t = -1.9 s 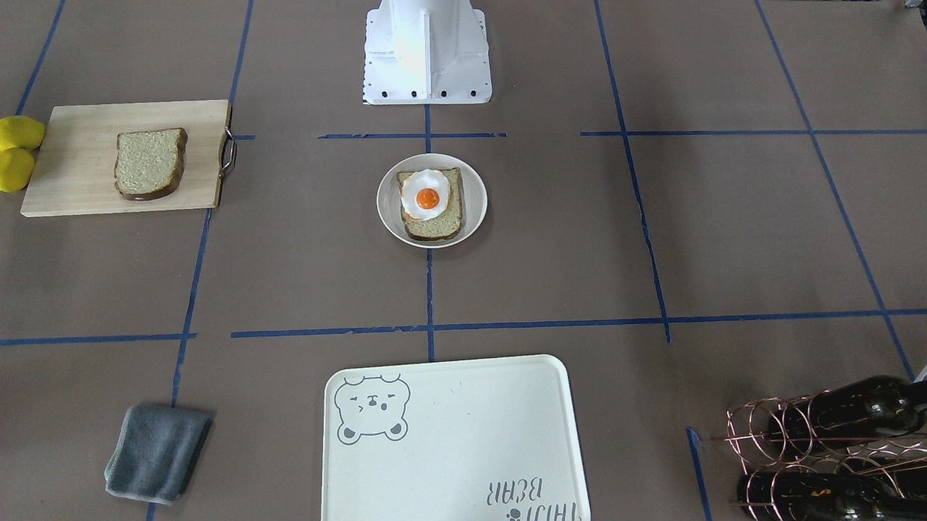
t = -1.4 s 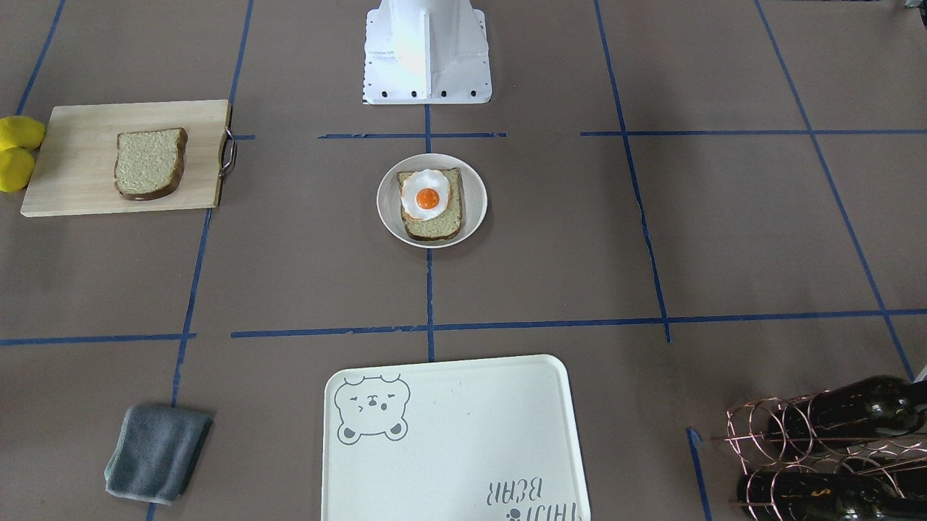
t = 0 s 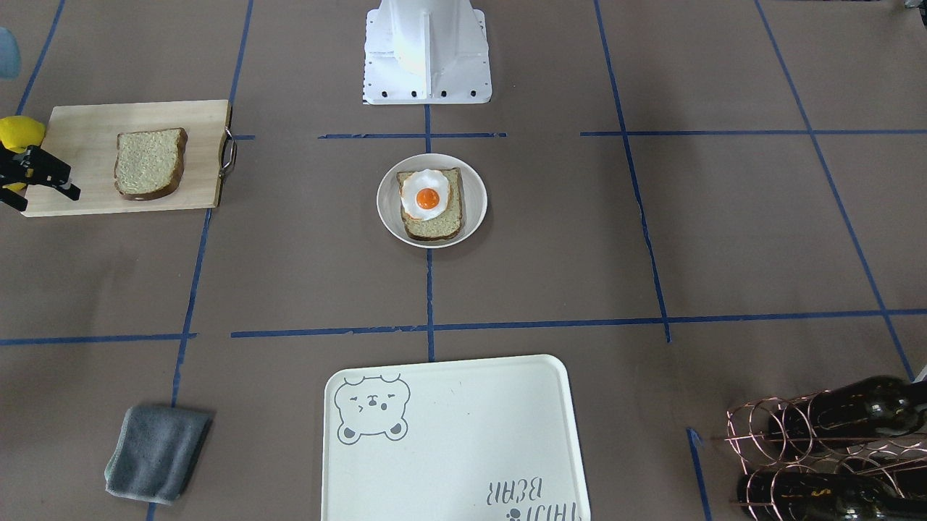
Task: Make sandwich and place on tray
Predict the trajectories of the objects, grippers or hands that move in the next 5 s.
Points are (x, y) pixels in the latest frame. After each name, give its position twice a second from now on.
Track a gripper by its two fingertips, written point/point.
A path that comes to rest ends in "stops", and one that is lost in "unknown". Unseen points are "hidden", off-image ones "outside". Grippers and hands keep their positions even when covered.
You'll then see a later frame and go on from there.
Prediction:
plain bread slice: (151, 162) (151, 162) (151, 162) (150, 162) (150, 161) (149, 161) (178, 162) (217, 164) (265, 167) (339, 176) (412, 186)
robot's right gripper: (76, 197)/(27, 207) (116, 173)/(74, 181) (134, 162)/(98, 168) (132, 163)/(110, 166) (134, 161)/(112, 165) (127, 162)/(122, 163) (130, 159)/(128, 159) (158, 149)/(156, 150) (248, 164)/(246, 165) (367, 173)/(365, 173) (406, 181)/(404, 181)

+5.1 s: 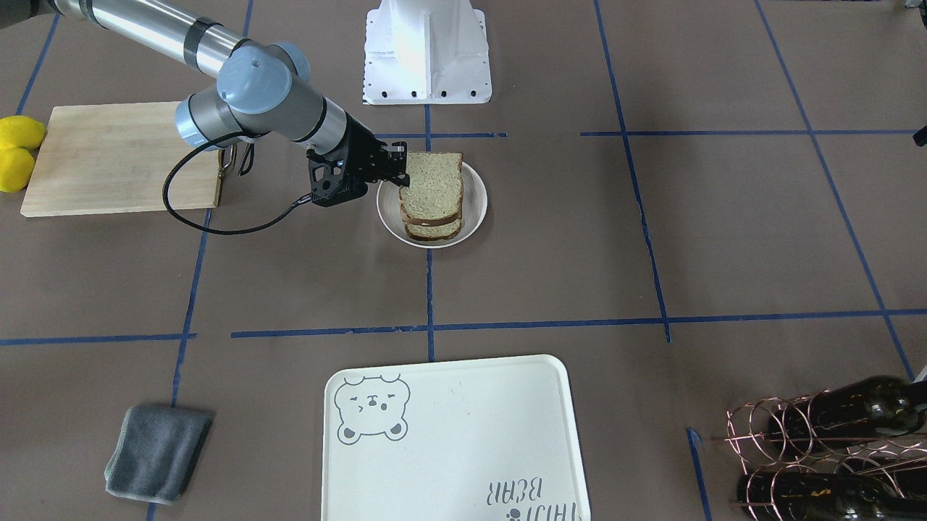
plain bread slice: (432, 188) (432, 191) (432, 195) (432, 195) (432, 195) (432, 195) (432, 195) (430, 195) (423, 195) (420, 210) (423, 259)
round white plate: (432, 200) (432, 200) (432, 200) (432, 200) (432, 200) (432, 200) (432, 200) (430, 200) (426, 200) (423, 215) (426, 264)
bread slice with fried egg: (432, 204) (432, 204) (432, 204) (432, 204) (432, 204) (432, 204) (432, 204) (430, 204) (426, 204) (423, 219) (426, 266)
robot's left gripper: outside/(907, 147) outside/(907, 147) (926, 166)/(881, 146) (824, 173)/(787, 156) (669, 183)/(633, 173) (547, 183)/(511, 183) (508, 189)/(476, 192) (487, 187)/(468, 188) (474, 186)/(472, 186) (466, 197)/(465, 197) (461, 261)/(459, 261)
robot's right gripper: (406, 184)/(404, 185) (404, 191)/(402, 192) (414, 189)/(393, 195) (363, 206)/(321, 214) (241, 243)/(202, 245) (162, 252)/(122, 255) (147, 252)/(106, 254) (147, 251)/(106, 254) (148, 251)/(107, 253) (141, 249)/(101, 252) (135, 242)/(95, 244)

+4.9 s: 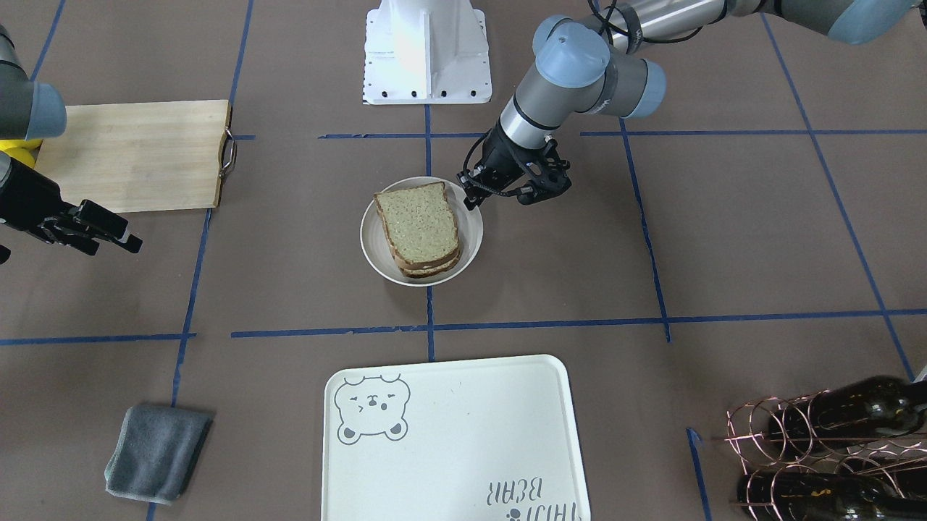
plain bread slice: (419, 226) (434, 338) (448, 417) (456, 428) stops
round white plate: (422, 232) (438, 342) (452, 421) (458, 433) stops
bread slice with fried egg: (422, 234) (437, 344) (450, 422) (456, 433) stops
robot's left gripper: (462, 233)/(460, 234) (467, 323)/(466, 324) (483, 372)/(482, 374) (488, 380)/(486, 383) (535, 332)/(502, 351) (621, 247)/(575, 247) (757, 221)/(703, 208) (913, 188)/(853, 171) outside/(897, 148) outside/(895, 158) outside/(899, 147)
robot's right gripper: (136, 246)/(96, 248) (133, 235)/(93, 238) (134, 234)/(94, 237) (135, 231)/(95, 234) (121, 236)/(81, 239) (58, 238)/(9, 245) outside outside outside outside outside

